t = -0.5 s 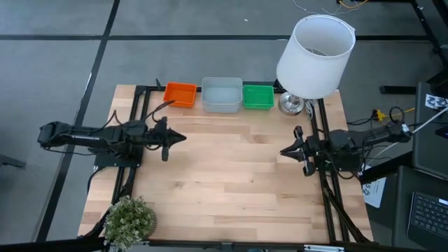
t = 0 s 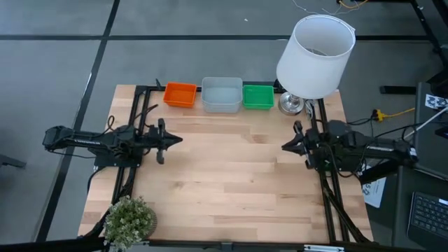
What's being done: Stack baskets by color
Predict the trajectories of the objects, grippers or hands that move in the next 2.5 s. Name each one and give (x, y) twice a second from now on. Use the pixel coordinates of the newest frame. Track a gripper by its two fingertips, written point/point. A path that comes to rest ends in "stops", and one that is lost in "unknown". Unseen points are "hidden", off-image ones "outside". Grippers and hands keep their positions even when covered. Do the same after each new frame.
robot's right gripper: (282, 149)/(282, 147) (279, 142)/(278, 141) (277, 134)/(277, 134) stops

